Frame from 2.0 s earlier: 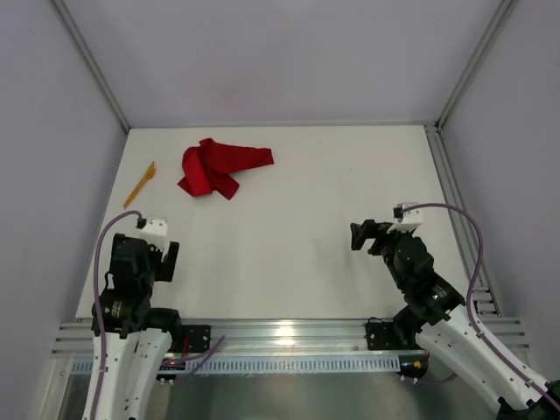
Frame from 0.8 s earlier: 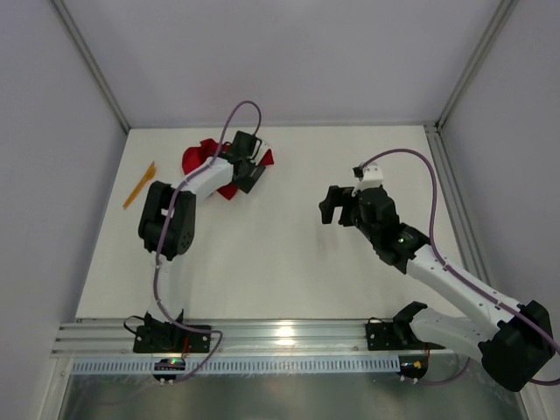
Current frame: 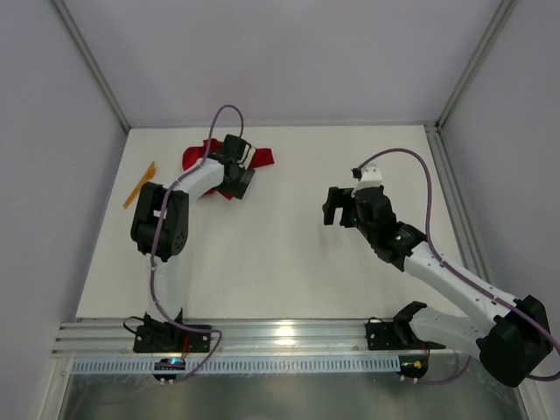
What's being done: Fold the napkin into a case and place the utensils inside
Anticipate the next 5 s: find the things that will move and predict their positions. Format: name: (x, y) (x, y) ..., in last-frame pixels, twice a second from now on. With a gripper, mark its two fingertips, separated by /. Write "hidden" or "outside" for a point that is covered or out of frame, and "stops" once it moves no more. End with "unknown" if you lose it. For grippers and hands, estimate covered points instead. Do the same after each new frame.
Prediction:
red cloth napkin: (220, 165) (220, 165) (223, 171) (240, 192) (253, 236) (246, 233) (242, 237) (240, 238) (245, 214) (253, 191) (269, 216)
robot's left gripper: (219, 188)/(237, 197) (232, 190)/(234, 190) (229, 181)/(229, 181) (216, 142)/(216, 142) (234, 160)/(234, 160) (228, 170)/(228, 170) (209, 184)/(209, 184) (199, 182)/(199, 182) (178, 162)/(178, 162) (138, 169)/(138, 169) (167, 175)/(167, 175)
robot's right gripper: (325, 207)/(354, 205) (330, 205)/(360, 204) (327, 205)/(356, 201) (299, 201)/(322, 183) (276, 267)/(292, 245) (270, 270)/(286, 251) (264, 269)/(275, 260) (266, 270)/(266, 270) (295, 198)/(295, 198) (387, 156)/(387, 156) (385, 156)/(385, 156)

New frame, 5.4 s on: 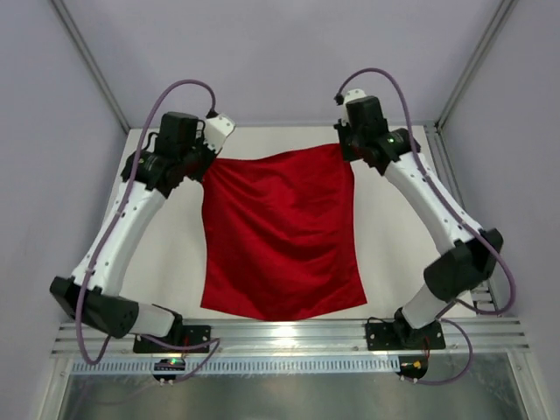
red cloth napkin: (281, 235) (277, 228) (272, 221) (272, 233) (271, 242) (271, 245) stops
robot's left gripper: (203, 164)/(203, 164) (218, 171)/(218, 171) (210, 166)/(210, 166) (199, 171)/(199, 171) (196, 216)/(196, 217) (197, 247)/(197, 248) (197, 262)/(198, 264) (196, 269)/(198, 273) (197, 270)/(199, 275) (192, 271)/(196, 283) (193, 254)/(197, 261)
robot's right gripper: (347, 150)/(347, 150) (341, 158)/(341, 158) (338, 162)/(338, 162) (338, 186)/(338, 186) (345, 220)/(345, 220) (350, 231)/(350, 231) (348, 252)/(348, 252) (343, 257)/(348, 257) (340, 254)/(353, 253) (339, 254)/(351, 254) (342, 258)/(343, 259)

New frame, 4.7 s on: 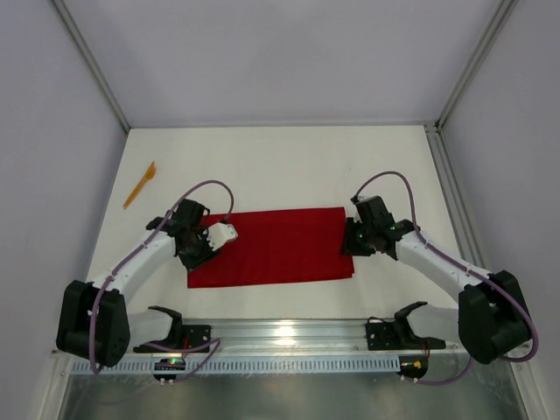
red cloth napkin: (271, 248) (271, 248) (270, 247) (266, 246) (262, 241) (260, 239) (258, 239) (260, 240) (268, 239) (276, 238) (282, 237)
robot's left gripper: (194, 258)/(199, 267) (191, 250)/(199, 261) (187, 270)/(196, 278) (180, 261)/(188, 267) (183, 244)/(192, 249) (185, 259)/(189, 261) (184, 259)/(185, 260) (181, 238)/(184, 240) (207, 202)/(210, 203) (199, 194)/(201, 195) (198, 193)/(200, 194)
robot's right gripper: (341, 253)/(347, 253) (345, 256)/(346, 257) (353, 265)/(355, 265) (339, 258)/(342, 259) (338, 259)/(341, 260) (333, 259)/(338, 260) (335, 261)/(335, 261) (331, 232)/(336, 232) (278, 202)/(278, 202) (302, 206)/(302, 206) (315, 208)/(315, 208)

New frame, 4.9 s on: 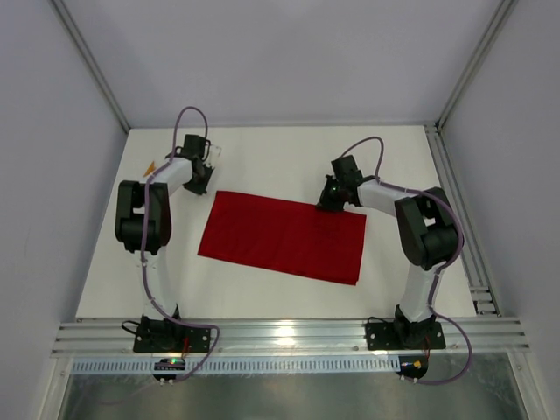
red cloth napkin: (283, 237) (278, 234) (275, 231) (275, 230) (274, 230) (273, 228) (272, 228) (270, 229) stops
robot's left gripper: (198, 193)/(200, 194) (231, 190)/(233, 192) (218, 185)/(220, 186) (217, 184)/(218, 185) (215, 183)/(217, 184) (213, 186)/(217, 188) (200, 184)/(212, 192) (194, 233)/(205, 241) (193, 202)/(202, 210) (207, 180)/(216, 189) (197, 167)/(210, 179)
robot's right gripper: (316, 209)/(316, 209) (317, 199)/(317, 199) (343, 219)/(343, 219) (350, 216)/(350, 216) (343, 208)/(343, 208) (348, 211)/(349, 211) (346, 192)/(362, 197) (347, 211)/(351, 212) (339, 244)/(342, 245) (319, 270)/(331, 271) (316, 239)/(327, 239)

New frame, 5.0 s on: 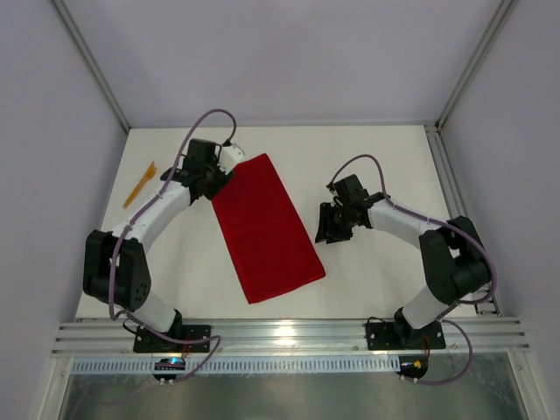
red cloth napkin: (267, 231) (263, 233) (259, 235) (257, 235) (256, 236) (255, 237) (252, 240) (250, 241) (249, 241) (246, 247) (240, 256)
robot's left gripper: (201, 176)/(214, 188) (231, 239)/(237, 254) (218, 269)/(215, 292) (232, 293)/(219, 314) (239, 295)/(232, 304) (233, 298)/(233, 298) (228, 293)/(228, 293) (227, 292)/(227, 292) (226, 292)/(226, 292) (222, 297)/(222, 297) (213, 296)/(213, 296)
robot's right gripper: (316, 242)/(326, 242) (310, 255)/(315, 256) (304, 271)/(306, 271) (301, 276)/(303, 276) (301, 277)/(303, 277) (300, 265)/(312, 261) (302, 291)/(302, 268) (300, 312)/(293, 296) (292, 310)/(291, 308) stops

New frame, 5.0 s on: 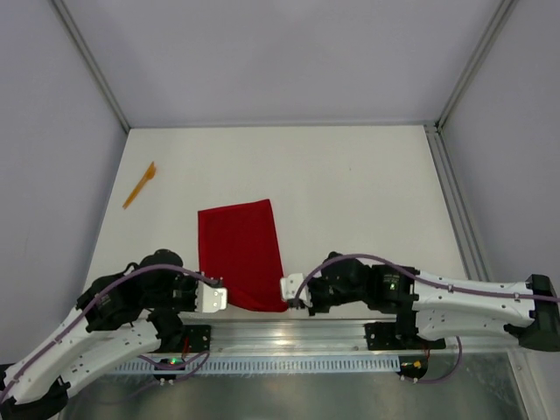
red cloth napkin: (240, 256) (237, 251) (235, 245) (232, 240) (231, 235) stops
robot's left gripper: (213, 293)/(213, 293) (208, 252)/(208, 252) (203, 235)/(203, 235) (201, 228)/(201, 228) (201, 218)/(201, 218) (205, 211)/(205, 211) (206, 212)/(207, 212) (203, 210)/(208, 214) (189, 197)/(201, 204) (193, 202)/(202, 206) (198, 201)/(203, 203)
robot's right gripper: (289, 302)/(289, 302) (282, 245)/(282, 245) (271, 222)/(271, 222) (266, 217)/(266, 217) (264, 204)/(264, 204) (264, 200)/(264, 200) (264, 200)/(264, 200) (263, 200)/(268, 197) (264, 195)/(272, 193) (263, 202)/(270, 200) (267, 206)/(267, 206)

